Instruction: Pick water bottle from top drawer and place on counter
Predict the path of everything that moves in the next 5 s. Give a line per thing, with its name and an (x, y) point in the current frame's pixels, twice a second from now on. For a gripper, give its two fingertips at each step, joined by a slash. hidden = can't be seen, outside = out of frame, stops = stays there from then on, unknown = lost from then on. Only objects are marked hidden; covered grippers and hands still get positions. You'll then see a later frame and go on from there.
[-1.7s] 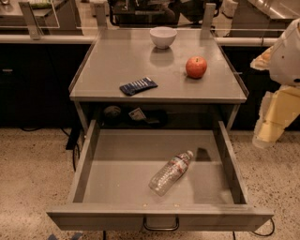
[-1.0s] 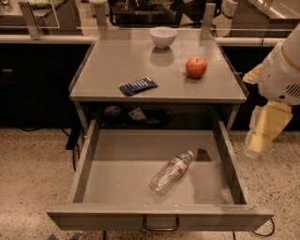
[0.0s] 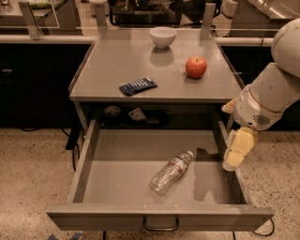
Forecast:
robot gripper with yellow fingers: (223, 109)/(229, 168) (204, 117)/(218, 176) (190, 128)/(210, 185) (179, 141)/(202, 195) (167, 153)/(195, 204) (165, 152)/(193, 201) (158, 150)/(188, 192) (160, 154)/(185, 191) (162, 162)/(179, 186) (165, 166)/(176, 183) (162, 160)/(173, 176)

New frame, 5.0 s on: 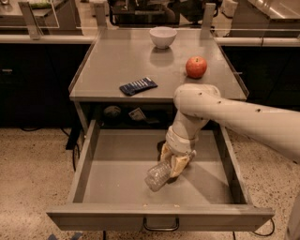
clear plastic water bottle: (169, 170) (158, 142) (149, 110) (151, 102) (159, 91) (166, 82) (165, 79) (166, 66) (166, 62) stops
robot gripper with yellow fingers: (162, 160)/(173, 176) (150, 135)/(162, 150) (140, 102)/(154, 118) (142, 95)/(157, 110) (150, 84)/(165, 98) (157, 74)/(172, 88) (156, 72)/(171, 86) (155, 57)/(170, 72) (157, 54)/(171, 69) (160, 55)/(172, 68) (160, 55)/(172, 67)

